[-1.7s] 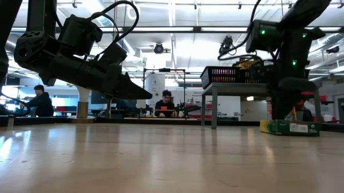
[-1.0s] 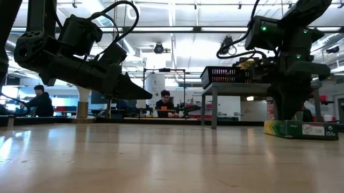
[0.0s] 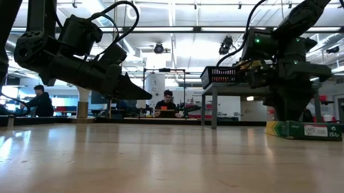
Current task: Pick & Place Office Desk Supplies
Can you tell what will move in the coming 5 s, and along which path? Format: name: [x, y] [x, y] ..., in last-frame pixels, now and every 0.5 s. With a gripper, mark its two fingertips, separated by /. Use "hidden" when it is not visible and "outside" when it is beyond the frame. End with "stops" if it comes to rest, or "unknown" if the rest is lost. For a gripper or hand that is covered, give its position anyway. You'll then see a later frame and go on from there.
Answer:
yellow and green Crayola crayon box: [303, 130] [299, 125] [275, 106] [254, 96] [245, 95] [240, 95] [239, 97] [245, 103] [244, 103] [246, 100] [255, 30]
robot's left gripper: [150, 97]/[151, 97] [150, 98]/[151, 97] [175, 89]/[177, 86] [213, 104]/[222, 92] [218, 100]/[228, 88] [220, 98]/[231, 85] [224, 105]/[230, 101] [226, 102]/[229, 102] [226, 102]/[229, 102] [213, 104]/[218, 103] [163, 67]/[161, 61]
robot's right gripper: [291, 128]/[285, 131] [288, 117]/[288, 117] [269, 81]/[269, 81] [252, 78]/[252, 78] [243, 72]/[243, 72] [241, 71]/[241, 71] [243, 74]/[242, 73] [256, 52]/[252, 57] [248, 86]/[243, 90] [246, 87]/[243, 87] [256, 23]/[254, 24]

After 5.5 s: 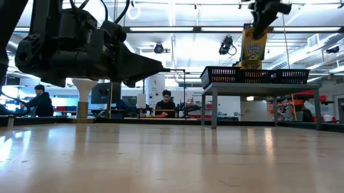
yellow and green Crayola crayon box: [254, 43] [255, 61] [254, 64] [254, 67] stops
robot's left gripper: [162, 68]/[161, 65] [162, 69]/[161, 66] [162, 70]/[161, 67] [162, 69]/[161, 65] [140, 57]/[140, 56] [123, 61]/[123, 61] [115, 57]/[115, 57] [109, 55]/[108, 55] [105, 48]/[105, 48] [97, 51]/[97, 51] [95, 58]/[95, 57]
robot's right gripper: [254, 36]/[253, 36] [256, 54]/[254, 53] [256, 58]/[253, 55] [249, 42]/[248, 40] [233, 36]/[233, 36] [236, 51]/[236, 51] [260, 58]/[260, 58] [269, 58]/[269, 58] [265, 63]/[265, 63] [265, 66]/[265, 66] [266, 67]/[266, 68]

